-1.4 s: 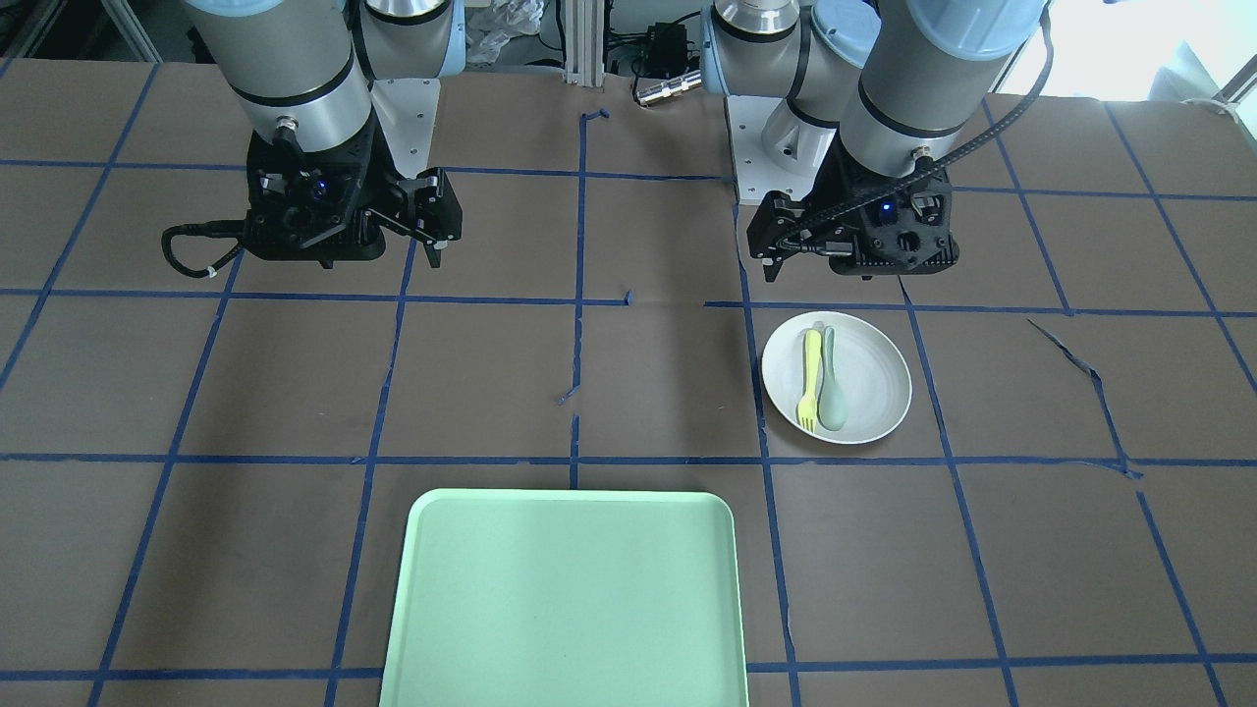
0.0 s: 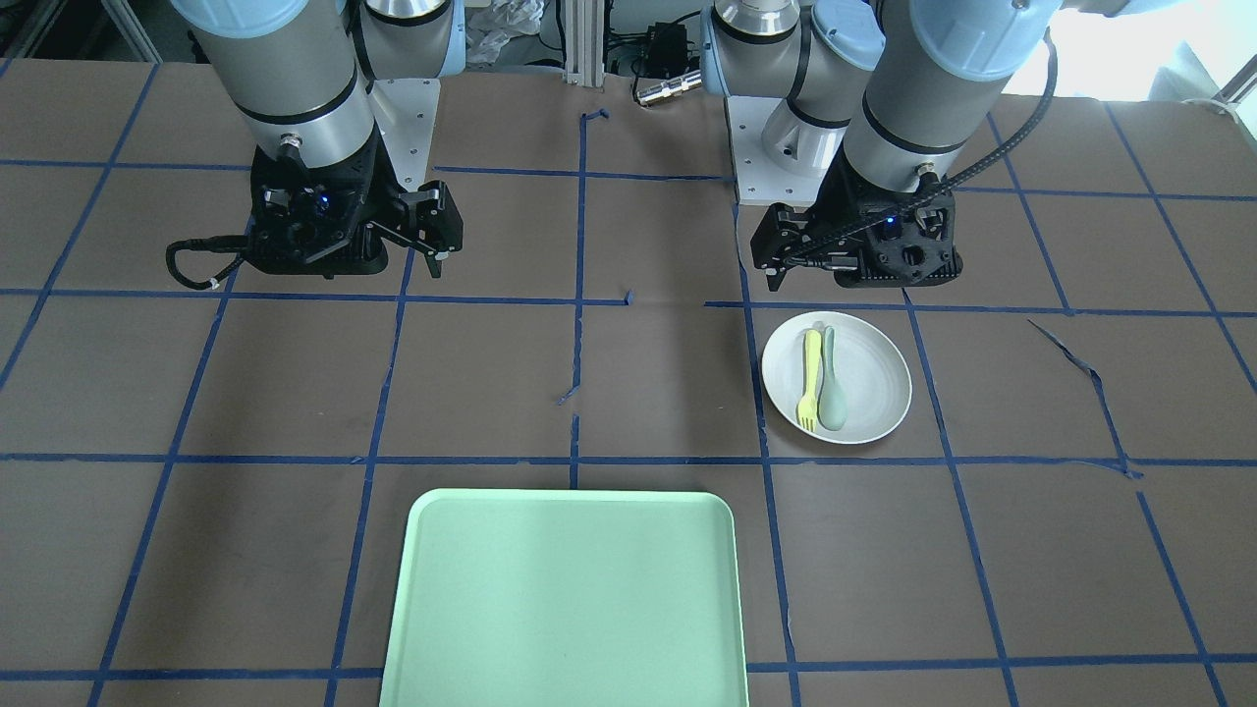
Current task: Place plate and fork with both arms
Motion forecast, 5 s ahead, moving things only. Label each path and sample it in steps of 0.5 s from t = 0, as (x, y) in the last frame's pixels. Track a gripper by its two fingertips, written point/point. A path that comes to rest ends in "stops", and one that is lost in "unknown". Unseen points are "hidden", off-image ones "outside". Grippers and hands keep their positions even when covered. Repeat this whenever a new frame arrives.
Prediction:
white plate: (837, 377) (837, 377) (837, 377) (837, 377) (837, 377) (837, 377) (837, 377) (842, 380) (855, 388) (868, 395) (788, 446)
yellow fork: (809, 379) (809, 379) (809, 379) (809, 379) (809, 379) (809, 379) (809, 379) (815, 383) (828, 393) (841, 403) (758, 453)
pale green spoon: (831, 381) (831, 381) (831, 381) (831, 381) (831, 381) (831, 381) (831, 381) (837, 384) (849, 391) (862, 399) (782, 448)
robot's left gripper: (860, 282)/(774, 286) (856, 287)/(771, 291) (870, 289)/(785, 294) (944, 326)/(869, 333) (978, 355)/(914, 356) (945, 377)/(896, 377) (921, 381)/(882, 381) (900, 382)/(896, 382) (919, 383)/(916, 383) (932, 384)/(930, 384) (888, 427)/(885, 427)

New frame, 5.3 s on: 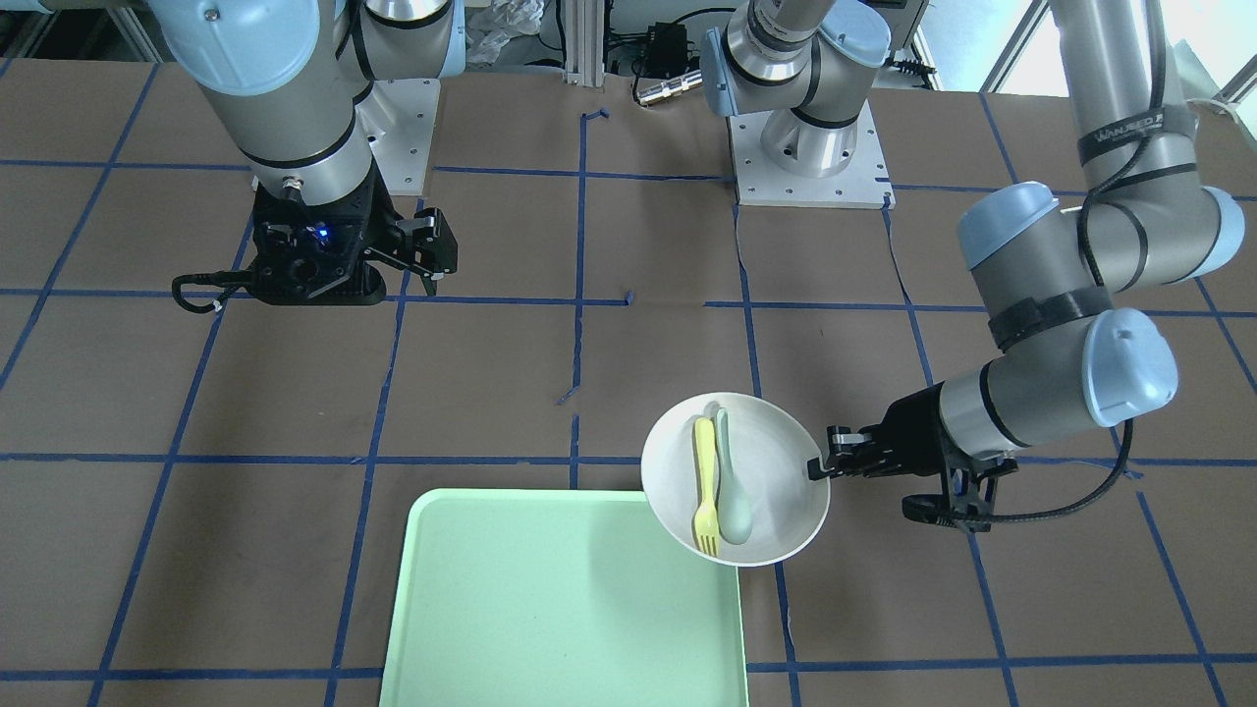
white plate: (736, 479) (661, 549) (603, 595) (575, 599) (568, 600) stops
yellow fork: (705, 485) (632, 555) (576, 600) (550, 603) (544, 604) stops
pale green spoon: (731, 479) (659, 545) (603, 588) (575, 591) (569, 592) stops
robot's left gripper: (816, 469)/(814, 469) (736, 549)/(733, 549) (685, 583)/(682, 583) (660, 588)/(657, 588) (648, 597)/(642, 596) (711, 610)/(646, 602) (830, 526)/(748, 525) (877, 463)/(794, 461) (869, 452)/(789, 449) stops
robot's right gripper: (430, 288)/(336, 289) (429, 289)/(335, 290) (430, 289)/(336, 290) (429, 290)/(335, 290) (431, 290)/(338, 290) (433, 305)/(338, 306) (445, 375)/(350, 373) (472, 486)/(406, 483) (527, 554)/(483, 551) (543, 578)/(504, 575) (548, 580)/(510, 577)

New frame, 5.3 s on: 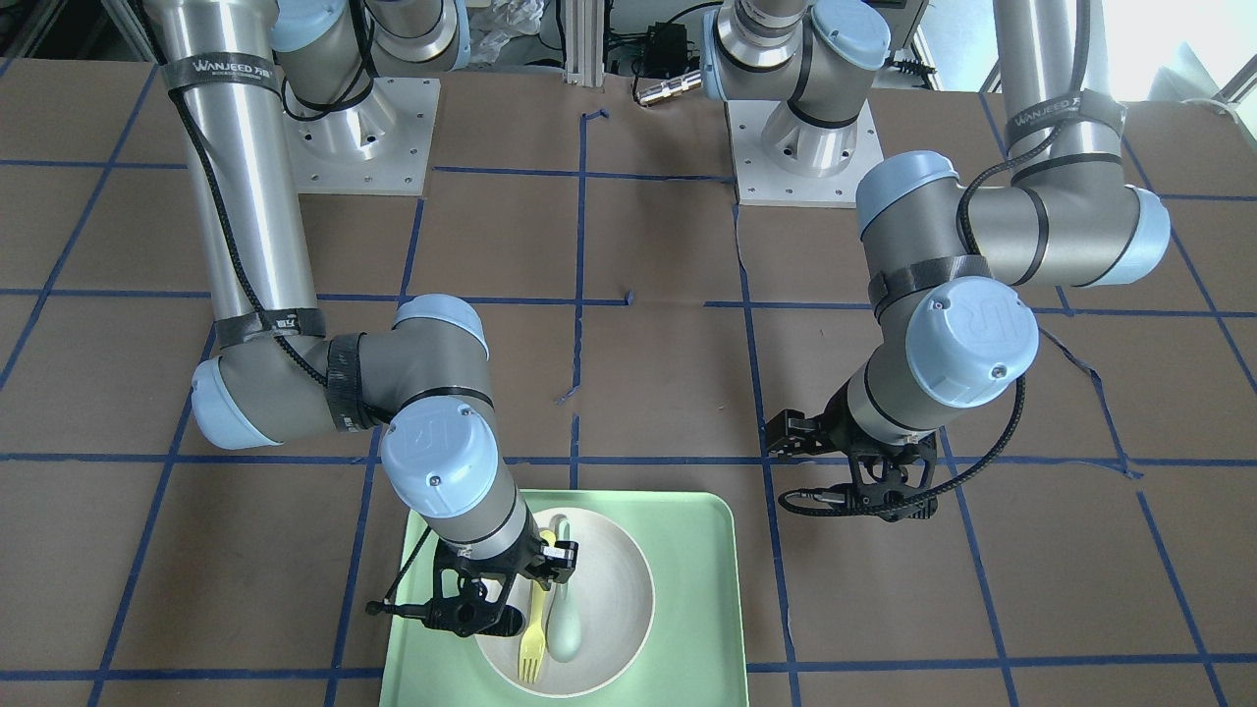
yellow fork: (538, 605) (538, 605) (535, 605) (522, 605) (513, 606) (490, 604) (457, 600) (454, 600) (463, 602) stops
robot's left gripper: (862, 457)/(784, 453) (860, 459)/(782, 455) (859, 460)/(782, 456) (859, 460)/(782, 455) (860, 460)/(783, 455) (862, 459)/(785, 455) (868, 460)/(790, 458) (870, 461)/(792, 458) (873, 459)/(795, 456) (884, 419)/(800, 417) (894, 340)/(807, 345)
robot's right gripper: (548, 580)/(511, 577) (550, 584)/(511, 581) (552, 583)/(509, 579) (544, 581)/(517, 580) (533, 578)/(525, 577) (496, 579)/(488, 579) (462, 570)/(454, 571) (465, 571)/(455, 572) (474, 564)/(407, 570) (418, 481)/(329, 485) (400, 359)/(302, 360)

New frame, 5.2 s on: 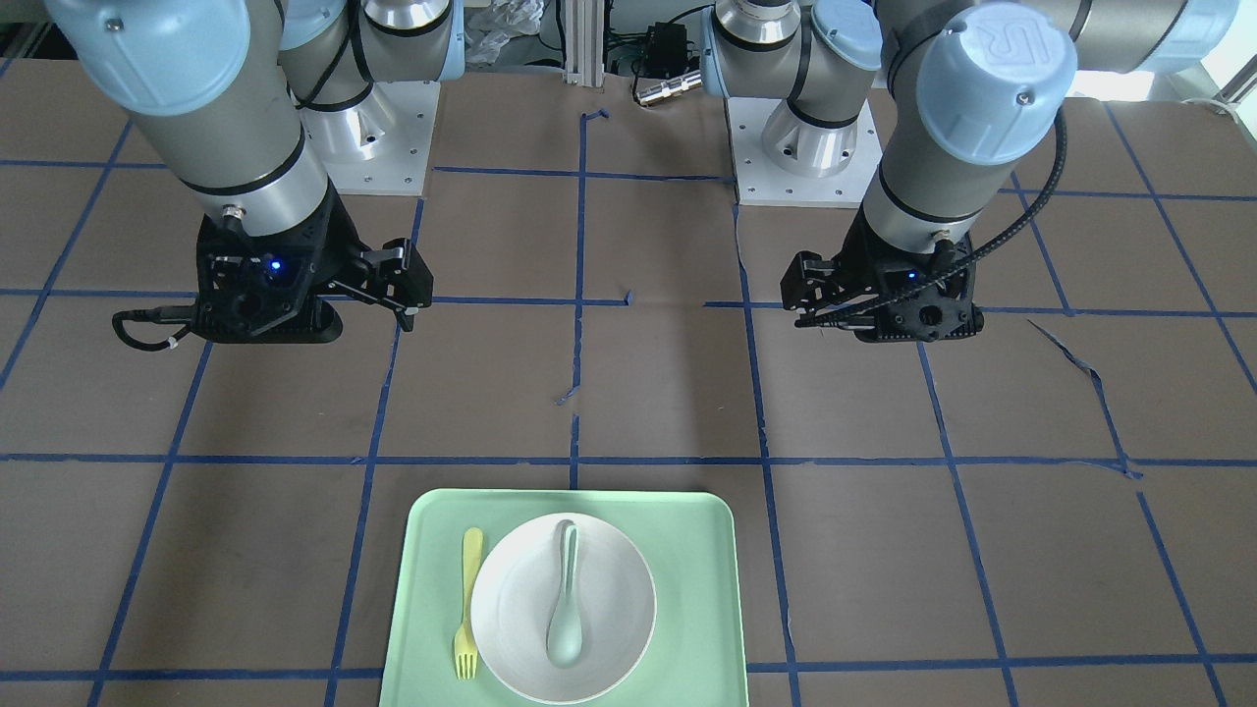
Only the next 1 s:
robot's left gripper: (894, 316)/(806, 321) (872, 295)/(786, 297) (872, 281)/(785, 283)
robot's right gripper: (407, 325)/(307, 326) (414, 300)/(317, 298) (416, 304)/(320, 302)

